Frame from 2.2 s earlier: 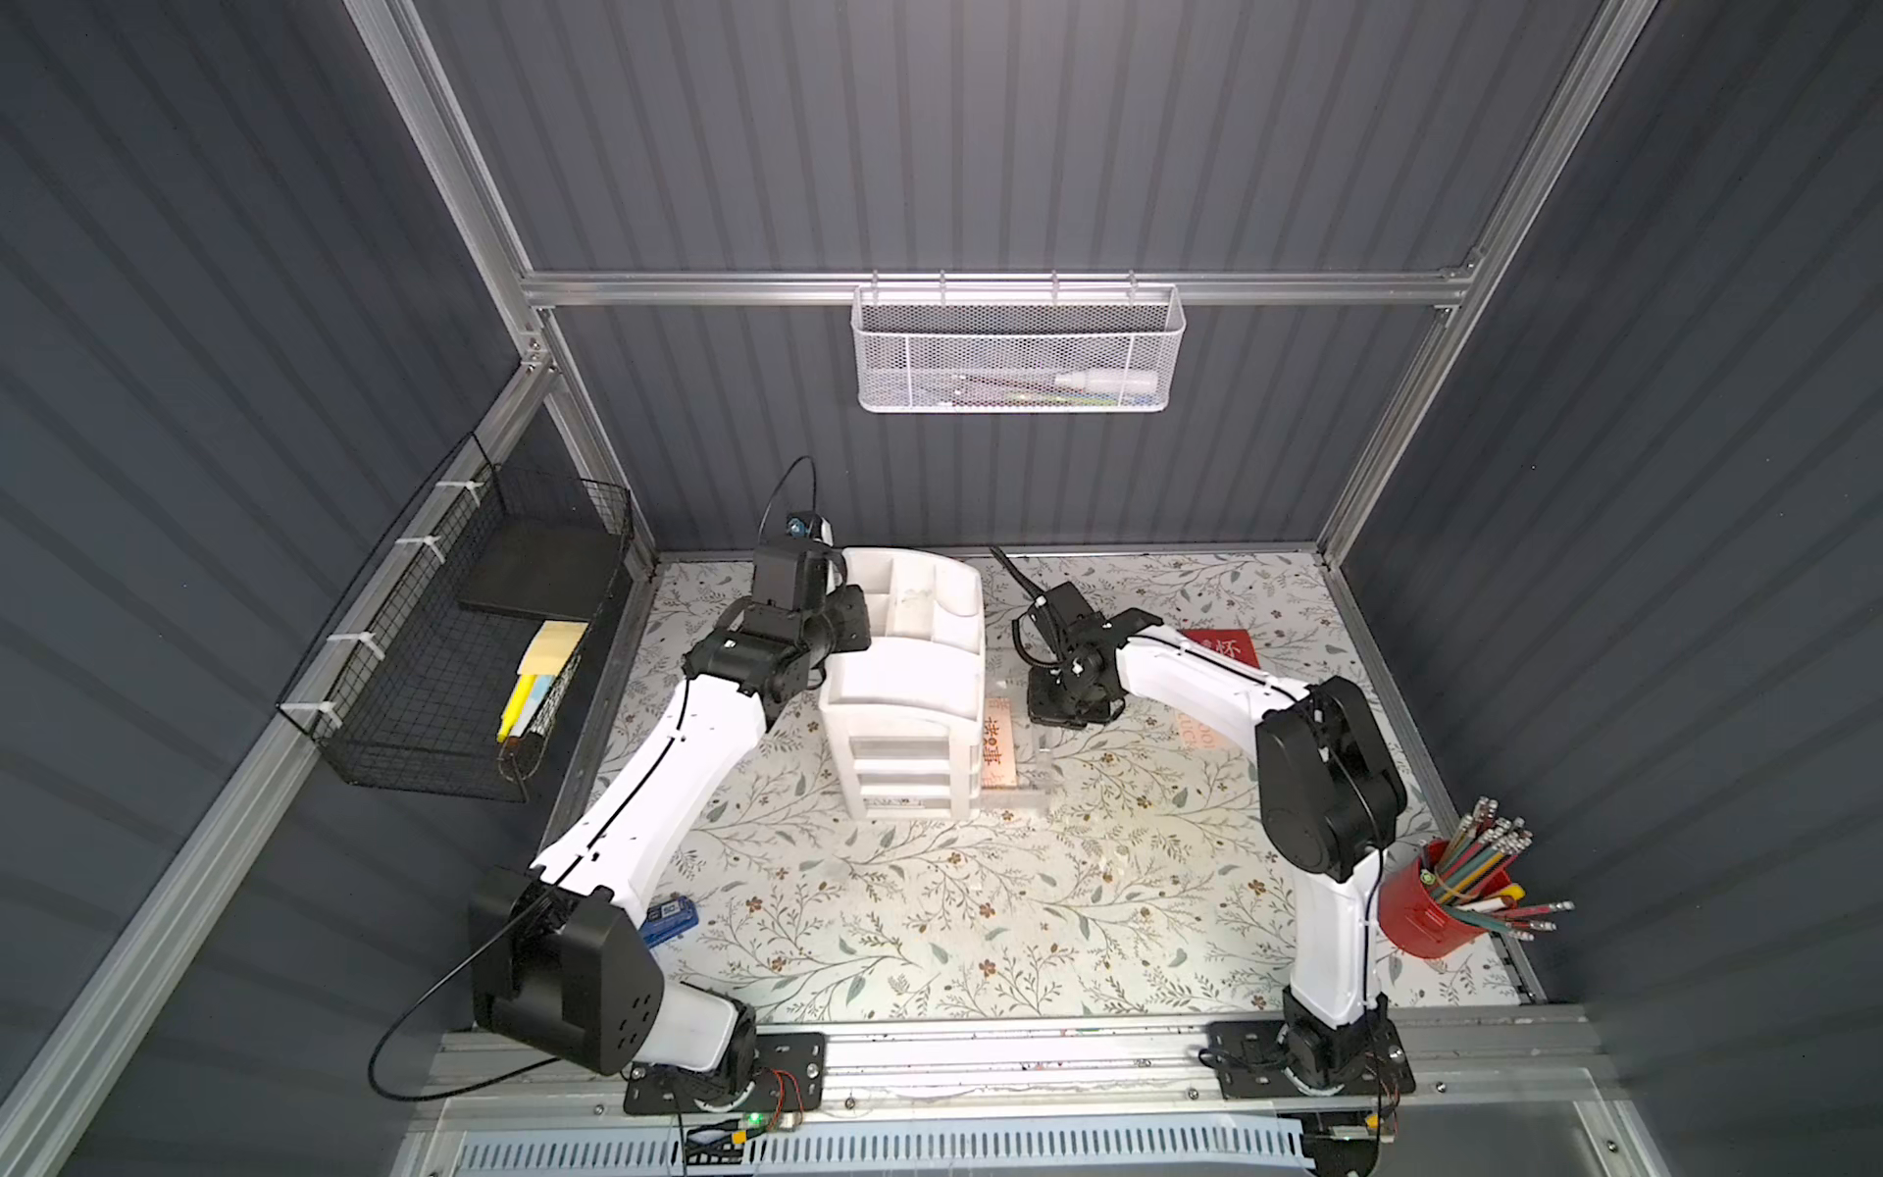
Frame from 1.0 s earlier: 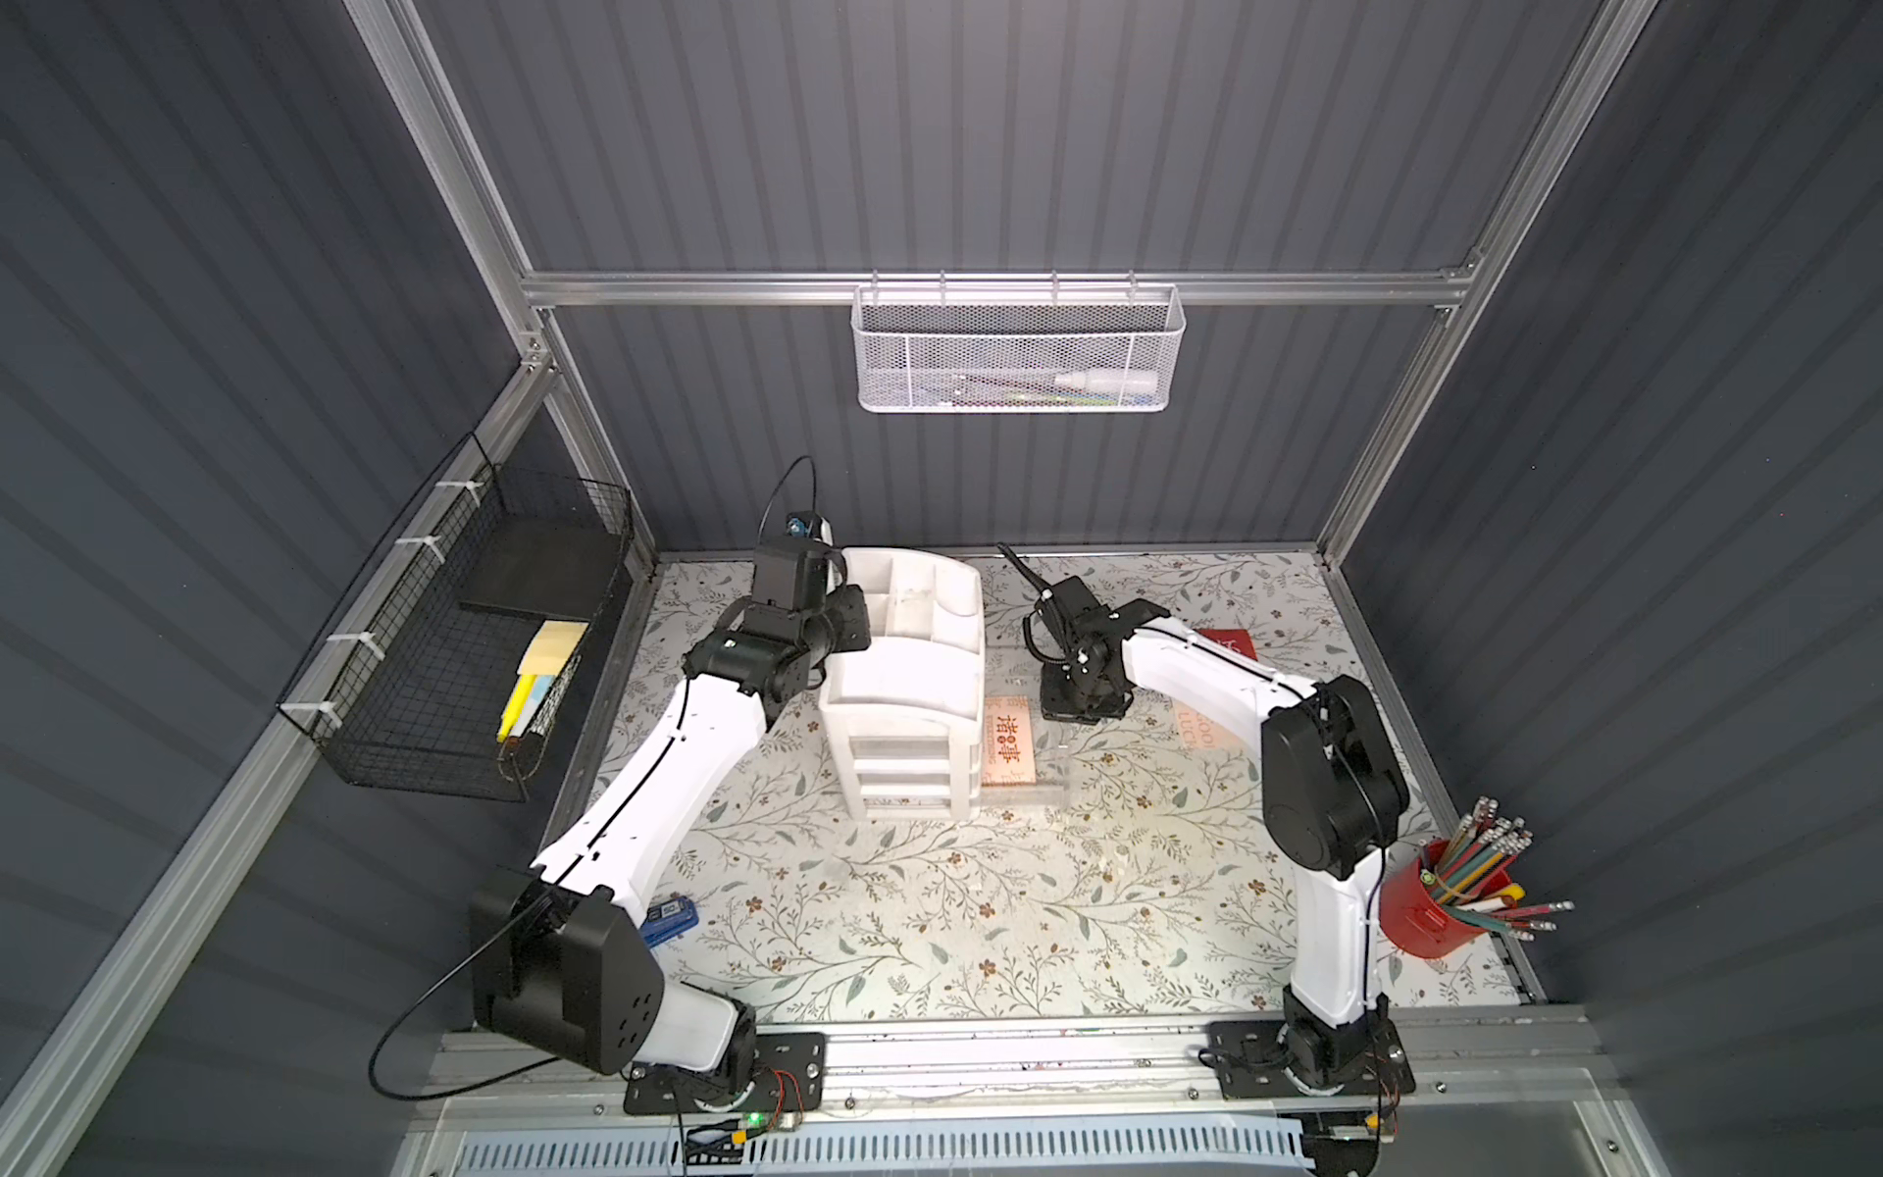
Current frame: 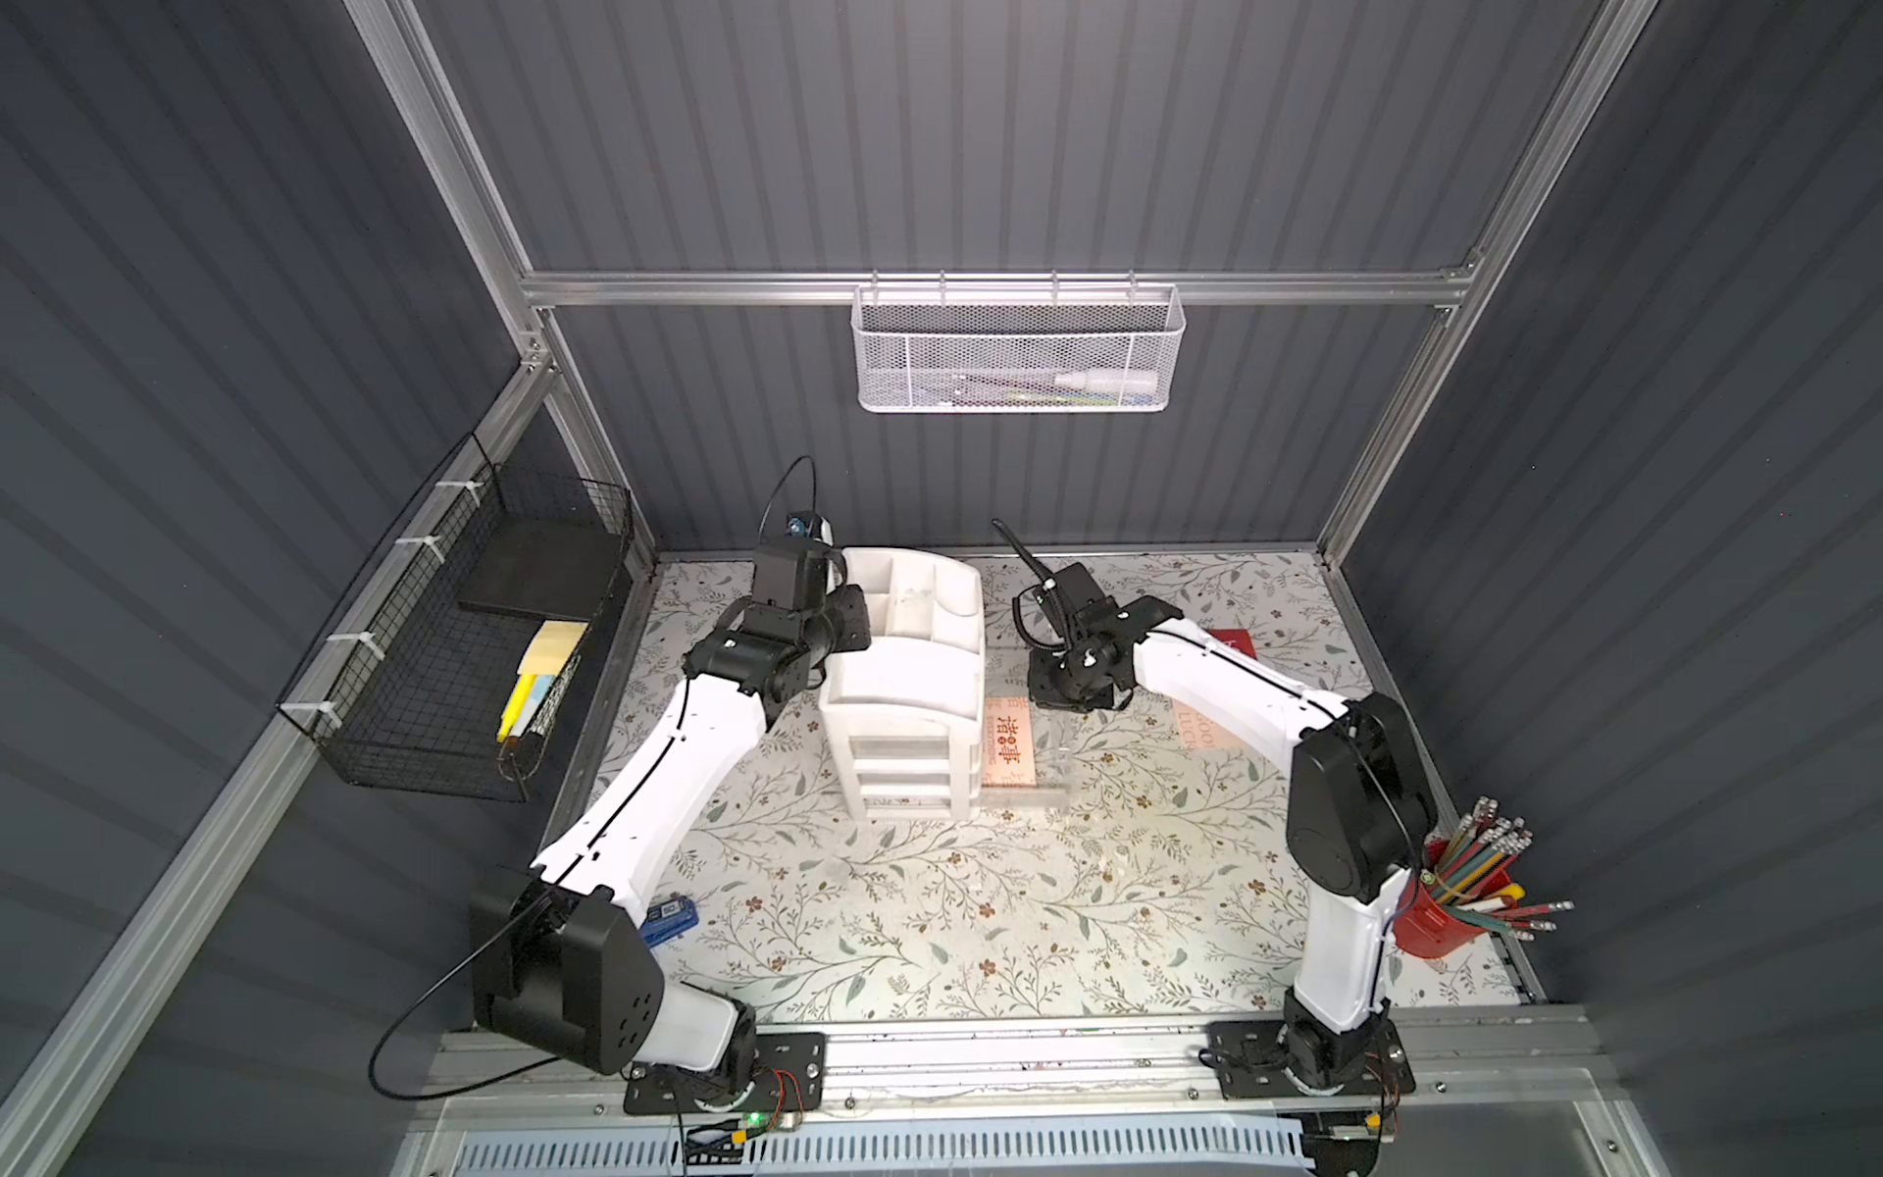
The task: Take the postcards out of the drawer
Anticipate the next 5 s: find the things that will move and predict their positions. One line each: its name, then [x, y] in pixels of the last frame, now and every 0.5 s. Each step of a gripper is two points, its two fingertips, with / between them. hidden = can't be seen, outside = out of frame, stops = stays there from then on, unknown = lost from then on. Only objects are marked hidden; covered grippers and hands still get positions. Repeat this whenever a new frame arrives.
robot's right gripper: [1036, 697]/[1052, 699] [1012, 728]/[1035, 730] [1005, 728]/[1033, 731] [1004, 731]/[1033, 734] [993, 731]/[1020, 735] [986, 732]/[1012, 738] [981, 719]/[1005, 727] [981, 721]/[991, 724] stops

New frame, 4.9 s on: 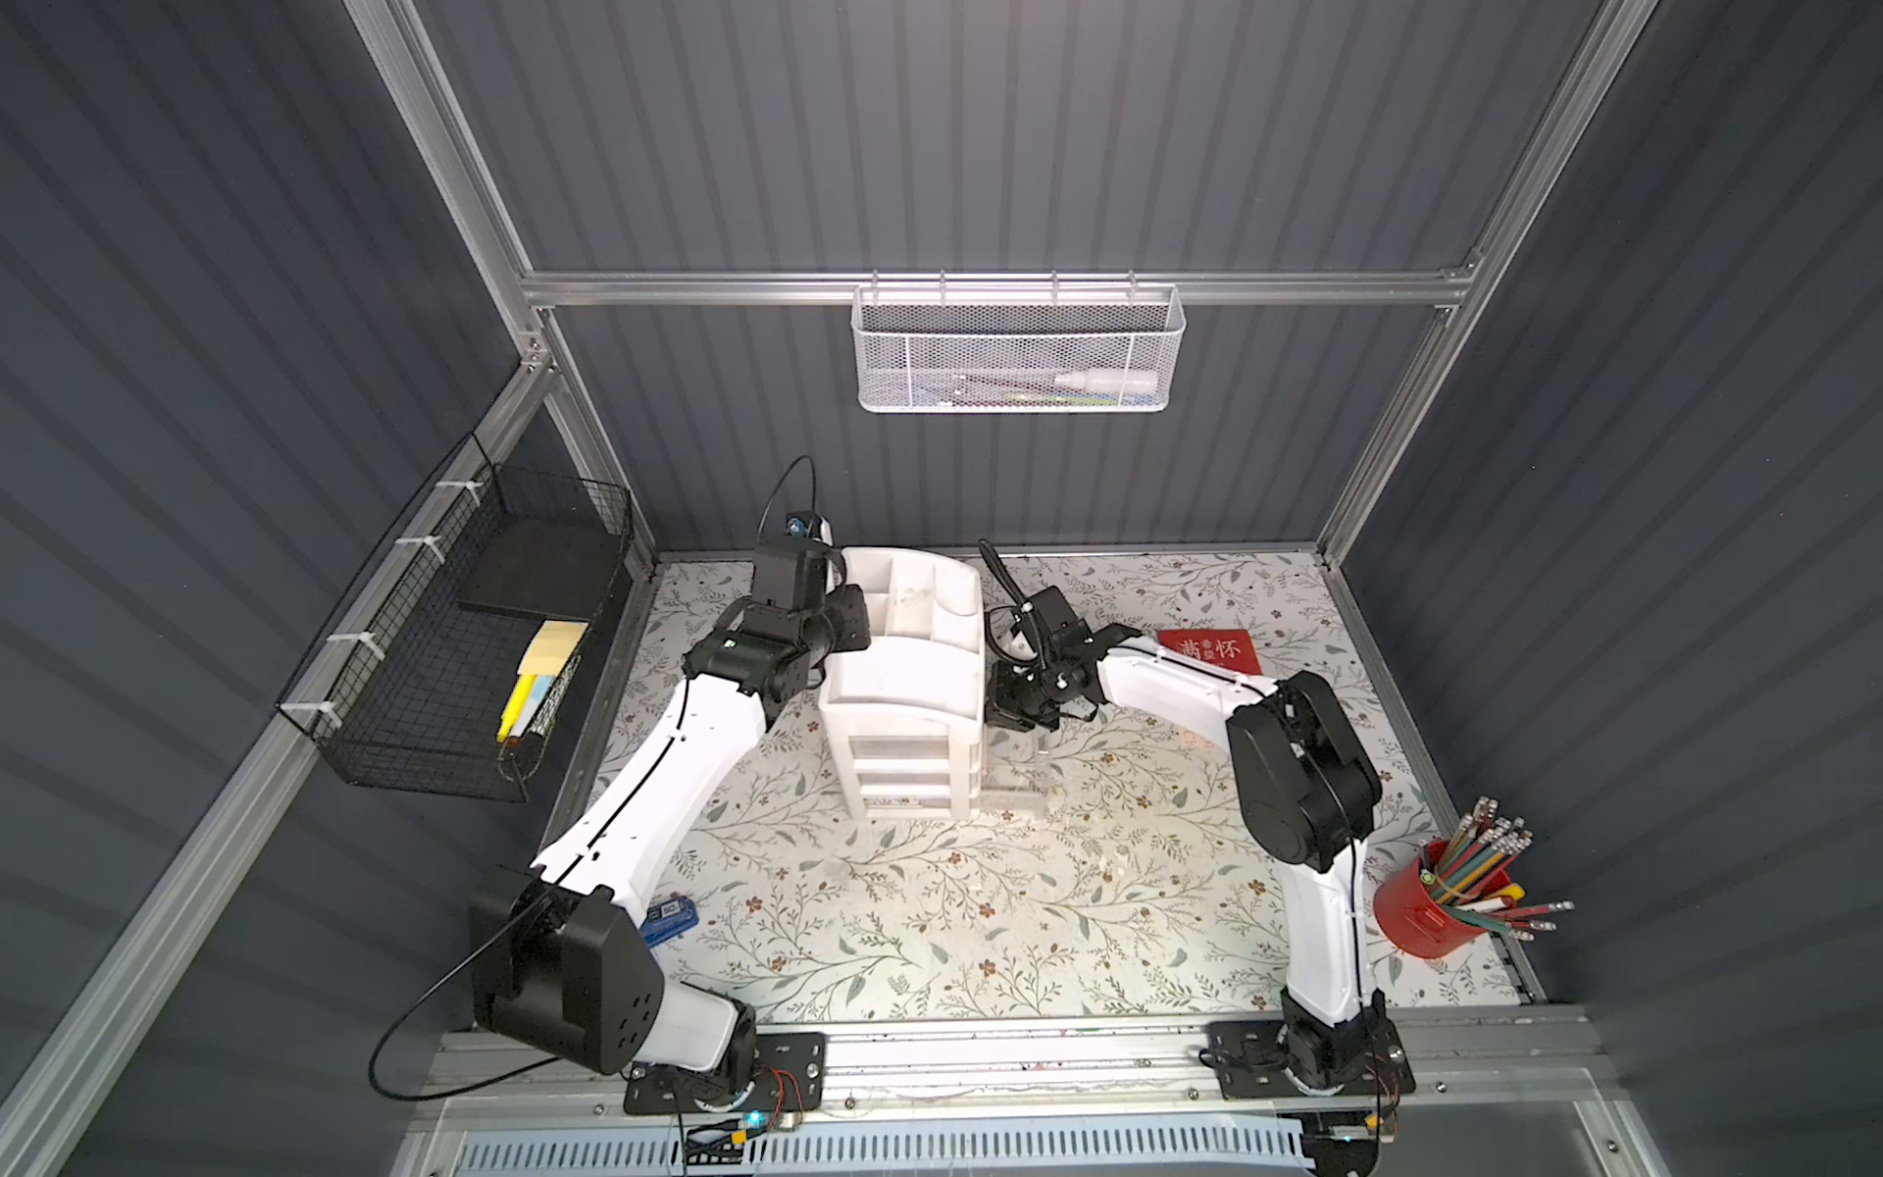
peach postcard with red characters: hidden [971, 733] [1001, 713] [1040, 702] [1099, 716] [1135, 743] [1132, 753] [1130, 750] [1130, 748] [1135, 733] [1136, 659]
robot's left gripper: [840, 604]/[845, 603] [840, 604]/[845, 603] [840, 604]/[845, 603] [840, 603]/[846, 603] [840, 603]/[845, 603] [840, 603]/[845, 602] [841, 602]/[847, 602] [828, 606]/[857, 606] [817, 602]/[853, 602] [814, 566]/[852, 568] [903, 523]/[935, 534]
robot's right gripper: [978, 718]/[982, 720] [987, 721]/[988, 722] [1019, 695]/[1020, 695] [1061, 684]/[1062, 685] [1136, 695]/[1137, 696] [1160, 732]/[1161, 732] [1157, 735]/[1158, 736] [1154, 733]/[1155, 733] [1154, 732]/[1155, 732] [1156, 729]/[1157, 730] [1171, 634]/[1172, 634]

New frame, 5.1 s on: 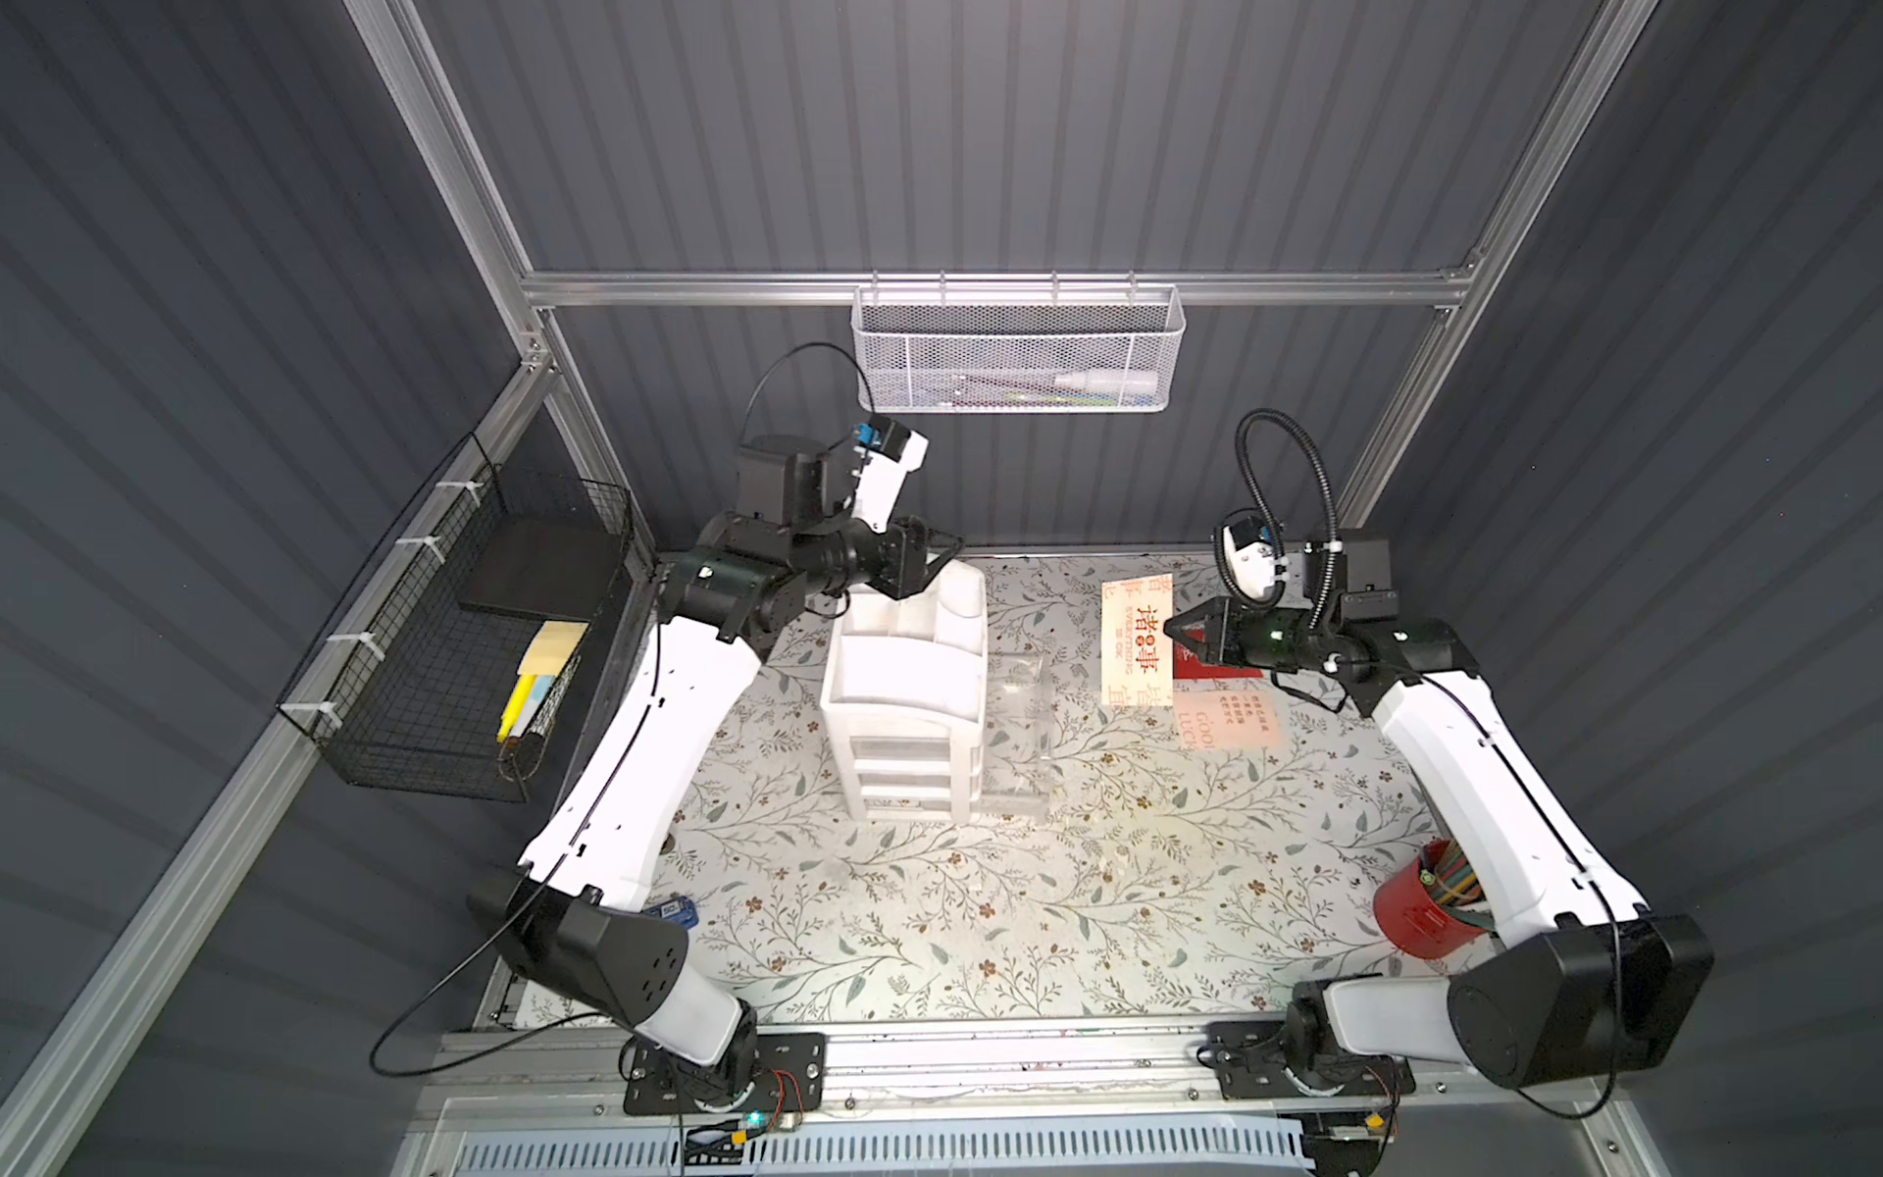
peach postcard with red characters: [1136, 641] [1106, 633] [1092, 646] [1086, 651] [1087, 651] [1091, 631] [1089, 581] [1108, 572] [1128, 575] [1133, 579] [1146, 600]
robot's left gripper: [934, 528]/[964, 541] [1041, 561]/[1061, 593] [1053, 562]/[1069, 600] [1068, 592]/[1073, 614] [1071, 606]/[1072, 609] [1073, 595]/[1073, 596] [1057, 548]/[1057, 548] [1085, 546]/[1086, 546] [1090, 550]/[1091, 550] [1092, 557]/[1092, 557] [1063, 576]/[1086, 575]
robot's right gripper: [1167, 628]/[1167, 628] [1144, 621]/[1145, 620] [1130, 631]/[1131, 631] [1125, 636]/[1125, 635] [1125, 635]/[1125, 635] [1148, 615]/[1160, 608] [1182, 643]/[1200, 658] [1156, 627]/[1166, 644] [1157, 604]/[1162, 617] [1159, 601]/[1160, 604] [1179, 602]/[1180, 603]

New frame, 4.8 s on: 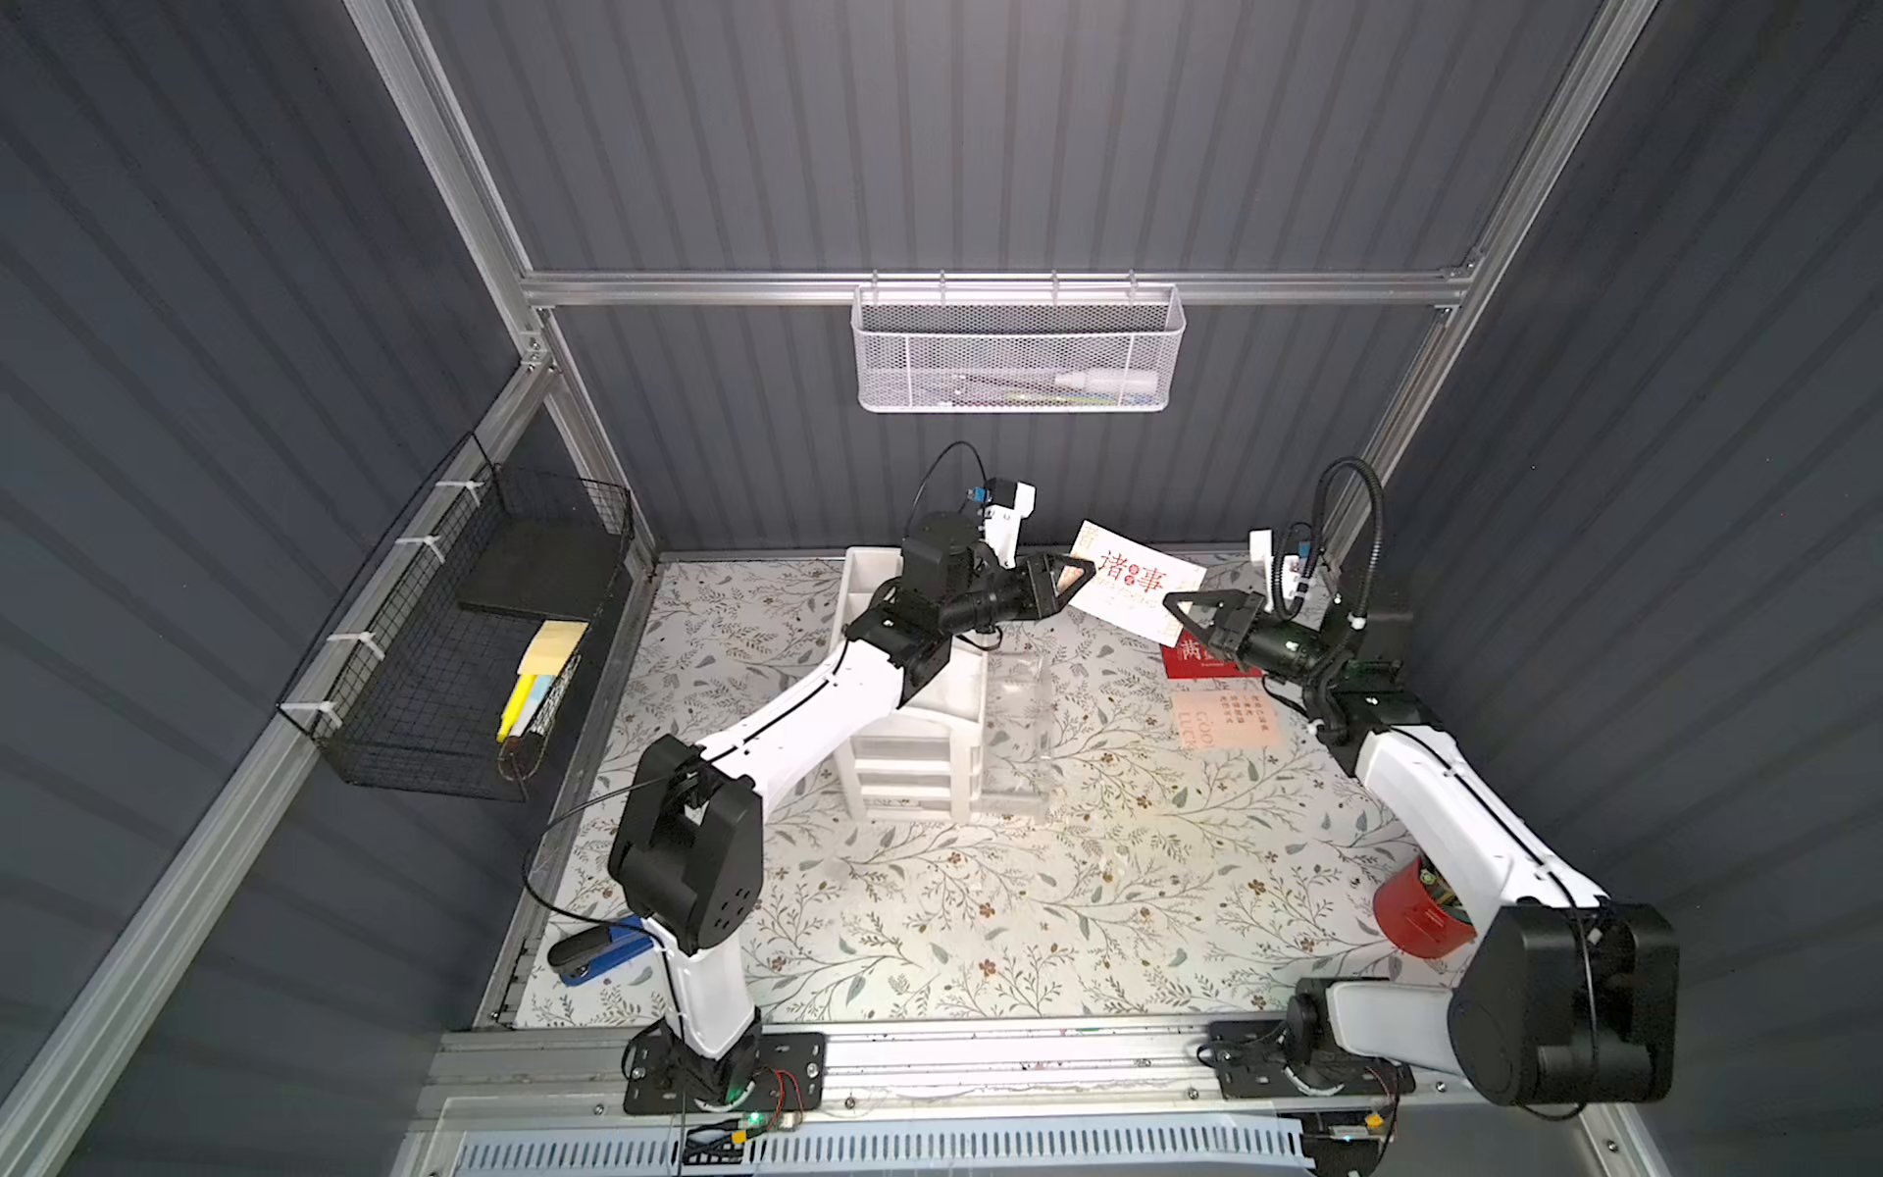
peach postcard with red characters: [1133, 583] [1165, 627] [1152, 643] [1129, 661] [1105, 680] stops
robot's left gripper: [1082, 569]/[1096, 567] [1003, 555]/[1031, 554] [968, 580]/[998, 580] [927, 581]/[960, 581] [919, 592]/[952, 591] [912, 594]/[946, 593] [900, 600]/[937, 600] [819, 540]/[869, 544] [795, 581]/[848, 588] [809, 601]/[860, 609] [817, 620]/[844, 623]
robot's right gripper: [1165, 601]/[1165, 602] [1199, 633]/[1200, 634] [1183, 659]/[1184, 661] [1149, 657]/[1151, 658] [1129, 681]/[1134, 684] [1131, 682]/[1142, 689] [1135, 673]/[1151, 682] [1155, 645]/[1173, 655] [1130, 667]/[1149, 677] [1104, 689]/[1124, 698] [1085, 707]/[1104, 714]

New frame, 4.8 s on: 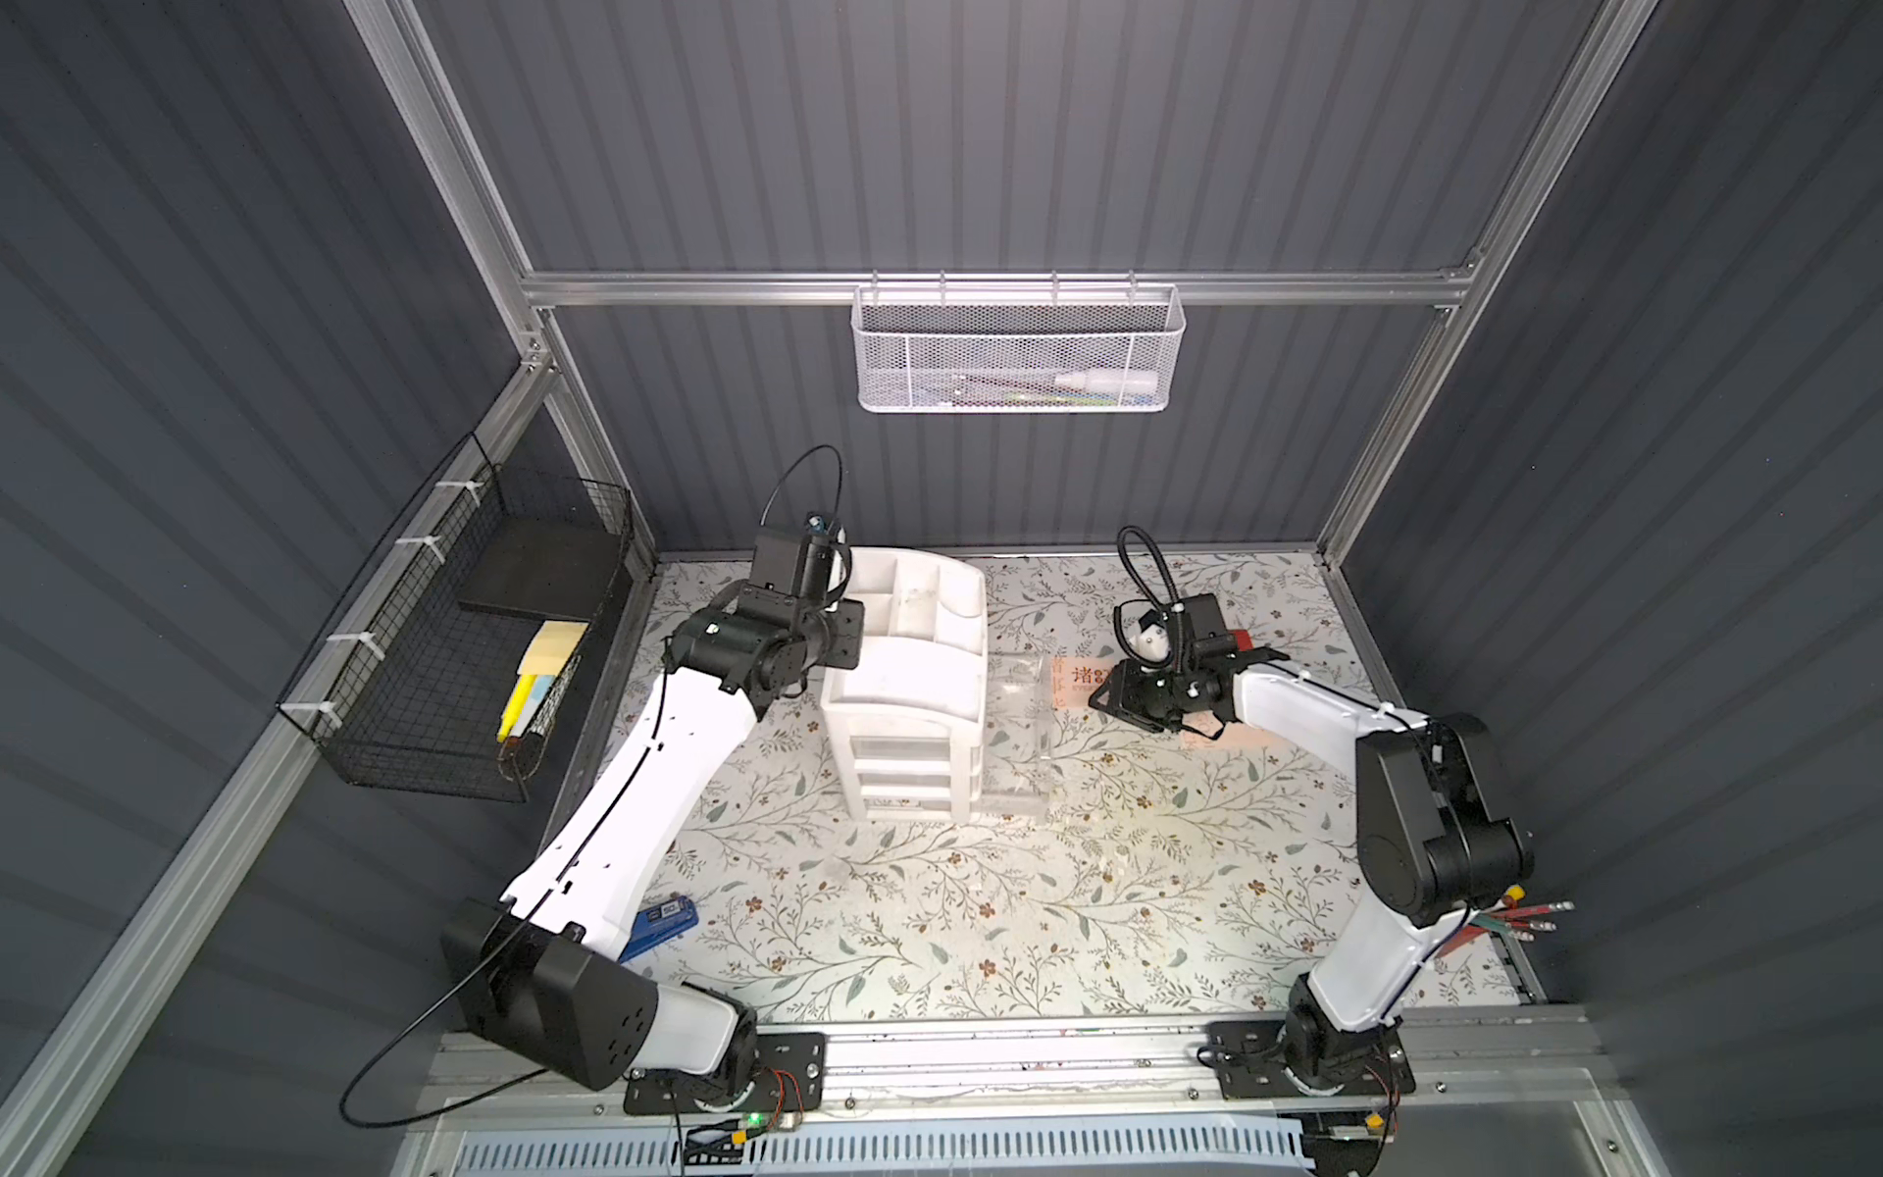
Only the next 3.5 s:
clear plastic drawer: [994, 736] [994, 736] [962, 740] [921, 736] hidden hidden hidden hidden
robot's left gripper: [813, 616]/[850, 621] [828, 621]/[842, 622] [832, 620]/[839, 621] [827, 614]/[834, 615] [818, 601]/[852, 602] [779, 546]/[829, 546] [707, 622]/[772, 613] [710, 724]/[783, 708]
robot's right gripper: [1090, 702]/[1109, 710] [1069, 722]/[1086, 728] [1018, 714]/[1032, 719] [971, 705]/[982, 711] [970, 682]/[982, 688] [1023, 654]/[1041, 662] [1133, 656]/[1195, 675] [1248, 698]/[1322, 725]

